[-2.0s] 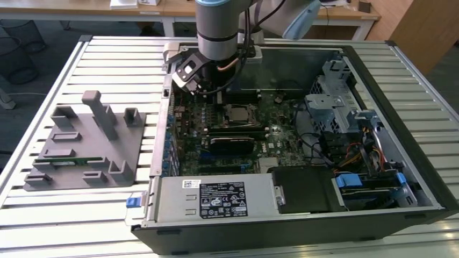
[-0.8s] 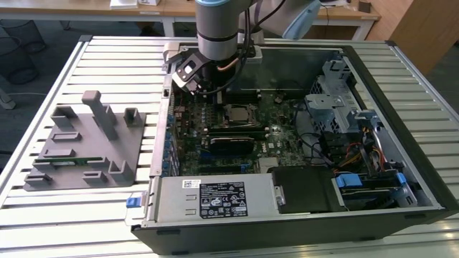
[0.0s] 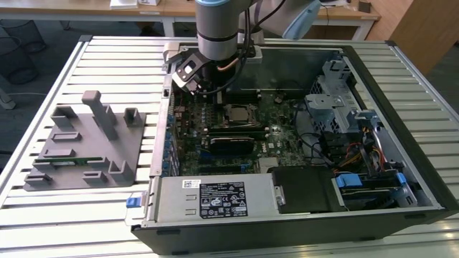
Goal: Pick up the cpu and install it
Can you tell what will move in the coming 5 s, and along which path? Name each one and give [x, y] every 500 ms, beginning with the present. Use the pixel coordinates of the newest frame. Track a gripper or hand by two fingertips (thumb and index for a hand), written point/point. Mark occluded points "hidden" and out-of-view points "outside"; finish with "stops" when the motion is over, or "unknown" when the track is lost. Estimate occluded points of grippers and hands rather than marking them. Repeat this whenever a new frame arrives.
human hand: outside outside outside outside outside outside [189, 35]/[242, 14] [191, 35]/[242, 14] [194, 35]/[242, 14] [196, 36]/[242, 14] [210, 43]/[246, 17]

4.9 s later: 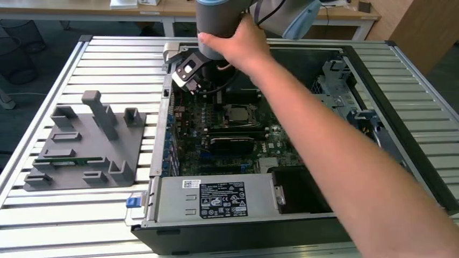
human hand: [199, 36]/[242, 14] [243, 65]/[257, 26] outside outside [188, 29]/[243, 13] [191, 29]/[244, 12] [191, 27]/[243, 11] [189, 17]/[239, 5] [189, 3]/[234, 1] outside outside
gripper: [218, 114]/[218, 113] [218, 114]/[218, 113] [218, 114]/[218, 113] [218, 114]/[218, 113] [218, 114]/[218, 113] [218, 113]/[218, 113] [218, 113]/[218, 113] [213, 114]/[213, 114] [208, 111]/[208, 111] [207, 107]/[207, 106] [206, 100]/[206, 99]

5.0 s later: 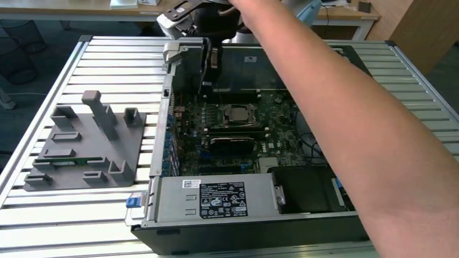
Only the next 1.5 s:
human hand: outside [218, 115]/[216, 105] [226, 117]/[223, 104] [240, 122]/[236, 102]

